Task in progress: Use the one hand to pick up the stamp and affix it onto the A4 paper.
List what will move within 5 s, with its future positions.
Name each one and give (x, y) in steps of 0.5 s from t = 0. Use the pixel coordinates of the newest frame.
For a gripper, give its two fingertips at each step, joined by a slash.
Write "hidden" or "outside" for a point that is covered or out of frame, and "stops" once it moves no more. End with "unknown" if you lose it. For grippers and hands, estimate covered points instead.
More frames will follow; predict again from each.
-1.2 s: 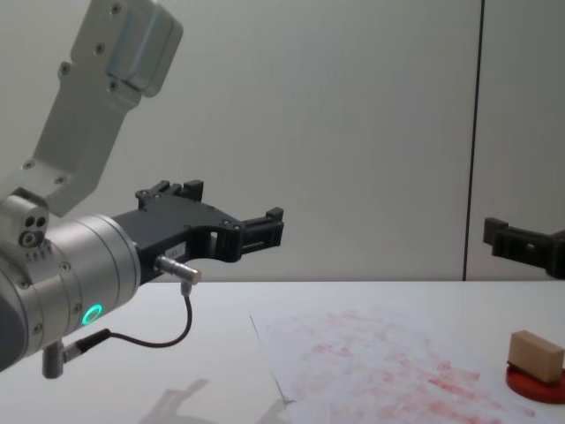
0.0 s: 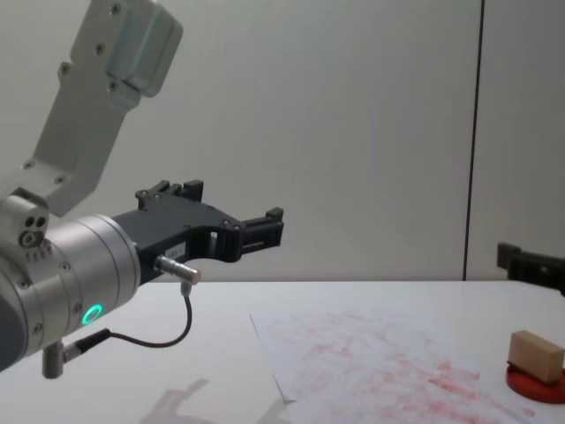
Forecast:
wooden stamp: (536, 357) (536, 357) (536, 357) (536, 357) (538, 356) (523, 338) (490, 315) (447, 335) (431, 368) (432, 389) (436, 390)
right gripper: (502, 255)/(563, 244) (504, 291)/(563, 277) (506, 326)/(563, 311) (510, 345)/(561, 332) (523, 348)/(553, 340) (515, 329)/(535, 324) (484, 307)/(504, 301) (440, 327)/(459, 319) (423, 360)/(441, 351) (423, 381)/(441, 370) (427, 382)/(445, 372)

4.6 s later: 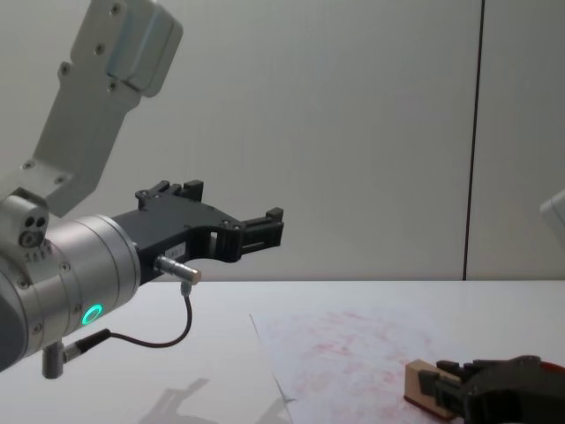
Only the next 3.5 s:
wooden stamp: (433, 390) (437, 390) (463, 344) (489, 299) (529, 319) (543, 340) (547, 353) (549, 360)
right gripper: (424, 382)/(441, 372) (428, 382)/(446, 372) (456, 335)/(474, 327) (483, 289)/(502, 283) (522, 310)/(541, 304) (535, 332)/(554, 326) (531, 346)/(561, 338) (528, 354)/(563, 344)

